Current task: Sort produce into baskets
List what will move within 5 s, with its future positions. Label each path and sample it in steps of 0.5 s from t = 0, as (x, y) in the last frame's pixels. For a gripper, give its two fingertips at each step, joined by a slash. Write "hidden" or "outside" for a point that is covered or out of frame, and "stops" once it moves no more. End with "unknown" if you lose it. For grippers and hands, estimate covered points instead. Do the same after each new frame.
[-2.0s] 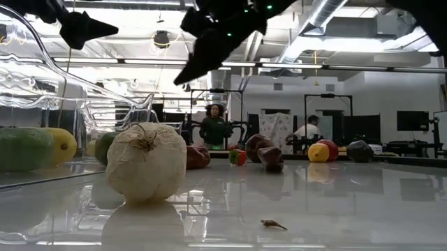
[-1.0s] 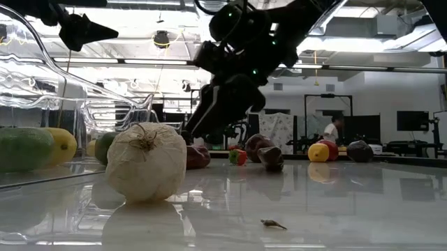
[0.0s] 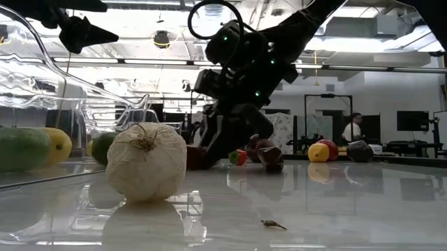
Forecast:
reddish sweet potato: (182, 158) (175, 112) (145, 86) hidden hidden hidden hidden hidden hidden hidden hidden
red grape bunch: hidden hidden hidden hidden hidden hidden hidden hidden hidden (194, 136) (172, 138)
robot's left gripper: (117, 38)/(108, 12) (119, 37)/(113, 13) (120, 30)/(117, 7) (120, 31)/(115, 8) (119, 34)/(113, 10) stops
robot's right gripper: (201, 163)/(195, 157) (209, 104)/(210, 100) (161, 94)/(167, 92) (151, 89)/(158, 88) (178, 108)/(174, 105) (174, 116)/(166, 112) (161, 137)/(156, 130) (179, 162)/(172, 154) (201, 167)/(193, 161) (199, 144)/(197, 142) (201, 113)/(203, 109)

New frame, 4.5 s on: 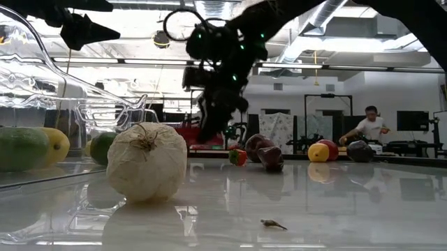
red grape bunch: (194, 136) (172, 138) (149, 140) (135, 141) stops
red strawberry: (237, 157) (237, 157) (237, 157) (238, 157) (240, 157) (242, 157) (243, 157) (242, 157) (181, 101) (113, 92) (59, 155)
robot's right gripper: (199, 144)/(197, 142) (201, 113)/(203, 109) (162, 85)/(166, 81) (188, 108)/(189, 105) (241, 150)/(233, 147) (246, 152)/(238, 148) (251, 166)/(243, 159) (245, 163)/(241, 159) (174, 101)/(171, 99) (116, 57)/(116, 59) (141, 62)/(132, 70)

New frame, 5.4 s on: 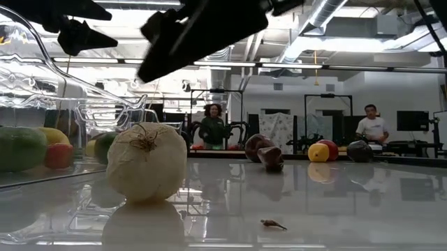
white garlic bulb: (147, 162) (147, 162) (147, 162) (147, 162) (145, 162) (175, 131) (189, 110) (164, 90) (138, 135) (142, 138) (142, 138)
robot's right gripper: (180, 58)/(142, 79) (164, 75)/(116, 89) (177, 109)/(114, 112) (183, 138)/(117, 136) (171, 157)/(118, 152) (187, 143)/(159, 140) (198, 112)/(187, 107) (157, 87)/(160, 81) (143, 76)/(149, 70) (232, 99)/(223, 99) (289, 124)/(264, 119)

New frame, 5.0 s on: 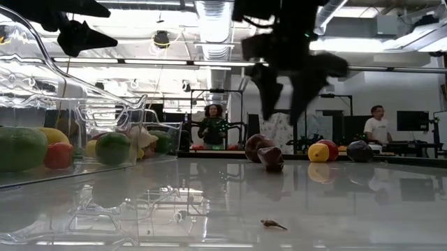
dark purple sweet potato: (271, 158) (271, 158) (263, 150) (224, 109) (185, 68) (146, 47) (105, 109) (80, 142) (73, 148) (73, 148) hidden
robot's left gripper: (117, 43)/(110, 17) (117, 43)/(111, 18) (117, 43)/(111, 18) (117, 43)/(111, 18) (117, 43)/(111, 17) (121, 22)/outside (121, 20)/outside (113, 51)/(98, 24) (95, 58)/(92, 44) (19, 99)/(6, 98) (39, 110)/(21, 120)
robot's right gripper: (289, 124)/(264, 119) (288, 159)/(258, 148) (287, 160)/(264, 154) (278, 149)/(264, 145) (219, 101)/(213, 93) (159, 42)/(163, 37) (154, 28)/(161, 27) (214, 80)/(213, 82) (241, 68)/(240, 70) (248, 51)/(245, 53) (248, 51)/(245, 53)

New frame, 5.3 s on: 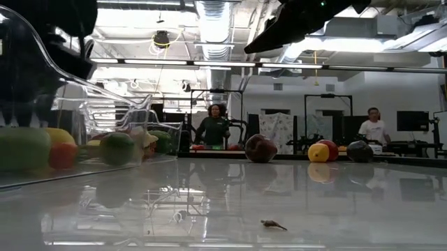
reddish sweet potato: (115, 139) (119, 139) (122, 138) stops
red strawberry: (64, 155) (78, 156) (91, 156) (98, 158) stops
dark purple sweet potato: hidden hidden hidden hidden hidden hidden (127, 125) (129, 135) stops
dark red apple: (261, 149) (261, 149) (261, 149) (261, 149) (261, 149) (261, 149) (261, 149) (261, 149) (261, 149) (221, 140) (181, 131)
clear plastic bin: (53, 119) (64, 119) (75, 120) (82, 121) stops
light green oval fruit: (19, 149) (31, 150) (41, 150) (47, 150) stops
yellow lemon: (54, 146) (71, 146) (87, 146) (96, 146) stops
dark green lime: (117, 149) (133, 149) (148, 149) (160, 149) stops
robot's left gripper: (47, 119)/(29, 129) (60, 129)/(53, 133) (46, 140)/(39, 147) (41, 154)/(38, 161) (42, 155)/(40, 157) (80, 90)/(80, 86) (117, 92)/(123, 92) (136, 68)/(143, 62) (136, 41)/(138, 29) (122, 28)/(115, 7) (131, 9)/outside
robot's right gripper: (249, 48)/(244, 52) (249, 48)/(244, 52) (249, 46)/(244, 51) (249, 45)/(243, 50) (250, 49)/(245, 54) (258, 66)/(253, 71) (269, 66)/(265, 73) (269, 94)/(268, 95) (255, 135)/(254, 128) (251, 142)/(251, 136) (185, 63)/(191, 67)

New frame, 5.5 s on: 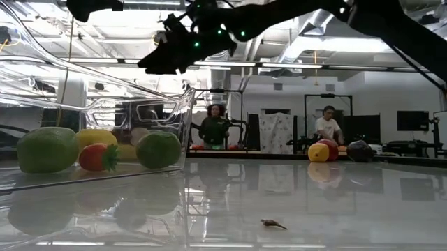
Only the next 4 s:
dark red apple: (141, 123) (149, 128) (149, 128) (149, 128) (149, 128) (149, 128) (149, 128) (151, 106) (153, 84)
robot's left gripper: (122, 5)/outside (119, 19)/outside (121, 45)/(125, 30) (128, 86)/(136, 87) (137, 102)/(147, 100) (135, 106)/(152, 101) (139, 124)/(156, 122) (145, 122)/(156, 121) (145, 98)/(154, 93)
robot's right gripper: (138, 63)/(146, 70) (196, 75)/(197, 82) (248, 78)/(248, 83) (257, 88)/(257, 94) (251, 86)/(251, 91) (250, 83)/(248, 88) (247, 82)/(246, 87) stops

